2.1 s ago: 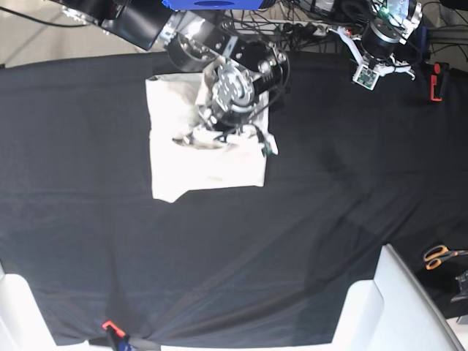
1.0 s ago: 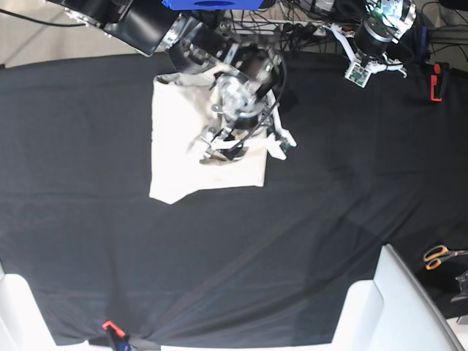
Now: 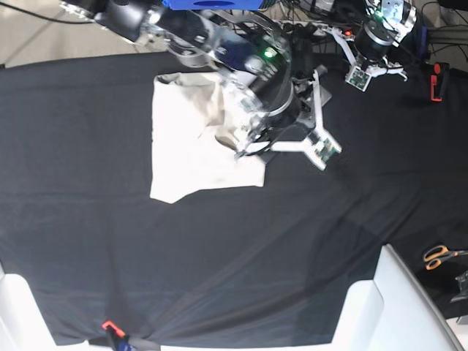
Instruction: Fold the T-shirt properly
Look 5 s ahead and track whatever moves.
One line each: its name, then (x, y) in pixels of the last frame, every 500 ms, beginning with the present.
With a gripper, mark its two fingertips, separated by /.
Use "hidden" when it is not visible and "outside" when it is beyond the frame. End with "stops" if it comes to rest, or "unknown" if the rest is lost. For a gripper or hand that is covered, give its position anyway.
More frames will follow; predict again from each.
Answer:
robot's left gripper: (348, 81)/(348, 81) (350, 83)/(349, 83) (352, 81)/(351, 81) (351, 82)/(350, 82) (352, 81)/(352, 81) (352, 79)/(352, 79) (352, 82)/(352, 82) (352, 88)/(352, 88) (346, 108)/(346, 108) (339, 140)/(337, 139) (333, 146)/(298, 132)
robot's right gripper: (310, 128)/(284, 152) (220, 147)/(219, 148) (200, 141)/(199, 141) (189, 134)/(189, 134) (211, 165)/(210, 165) (226, 182)/(226, 183) (231, 126)/(231, 126) (246, 114)/(245, 114) (249, 98)/(249, 98) (232, 115)/(232, 115) (202, 129)/(177, 134)

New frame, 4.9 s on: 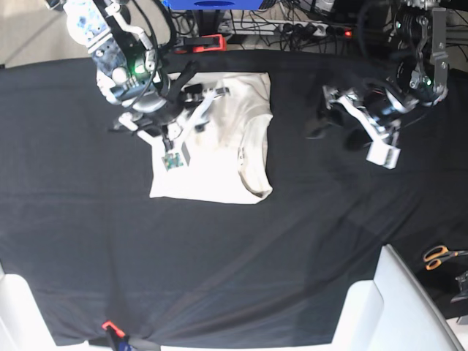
white T-shirt: (211, 137) (211, 137) (210, 137) (209, 135) (255, 140) (235, 160) (213, 161) (213, 162) (211, 165) (211, 169) (211, 173)
robot's left gripper: (346, 147)/(309, 135) (289, 133)/(258, 123) (248, 141)/(222, 134) (224, 133)/(221, 133) (264, 139)/(262, 137) (254, 174)/(254, 170) (218, 173)/(219, 169) (216, 178)/(216, 174) (212, 174)/(213, 170) (212, 181)/(213, 177) (208, 222)/(217, 176)
robot's right gripper: (201, 133)/(183, 138) (191, 130)/(167, 135) (149, 146)/(124, 148) (116, 145)/(93, 143) (114, 143)/(90, 143) (115, 142)/(91, 141) (113, 145)/(90, 144) (113, 150)/(89, 149) stops

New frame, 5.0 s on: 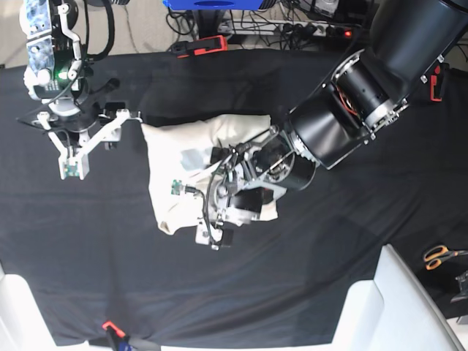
white T-shirt: (211, 173) (211, 173) (211, 173) (214, 167) (216, 162) (217, 161) (217, 161) (217, 163) stops
robot's left gripper: (208, 222)/(217, 176) (201, 294)/(198, 251) (229, 162)/(229, 162) (248, 107)/(248, 107) (260, 132)/(260, 132) (276, 173)/(276, 172) (260, 188)/(260, 188) (262, 209)/(262, 209) (260, 257)/(259, 257) (268, 209)/(268, 209) (231, 149)/(231, 149)
robot's right gripper: (112, 151)/(88, 151) (115, 151)/(91, 150) (115, 149)/(91, 149) (115, 143)/(92, 142) (137, 143)/(113, 145) (178, 154)/(169, 157) (166, 130)/(163, 131) (170, 128)/(167, 129) (139, 149)/(136, 149) (123, 150)/(120, 151) (158, 124)/(155, 125)

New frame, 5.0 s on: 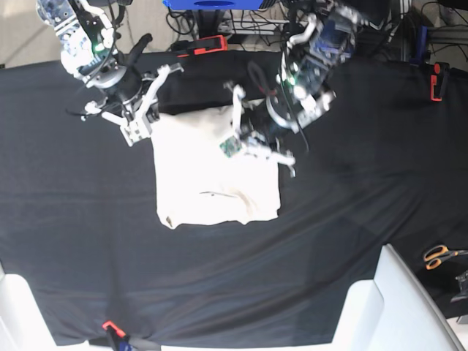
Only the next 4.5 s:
robot's left gripper: (231, 149)/(231, 149) (269, 123)/(269, 123) (275, 160)/(275, 160) (269, 118)/(269, 118) (272, 123)/(272, 123) (299, 149)/(299, 148) (314, 46)/(314, 45) outside outside outside
robot's right gripper: (158, 124)/(155, 125) (157, 127)/(155, 128) (162, 142)/(160, 143) (195, 140)/(193, 142) (182, 128)/(180, 129) (179, 147)/(177, 149) (117, 80)/(114, 81) outside outside outside

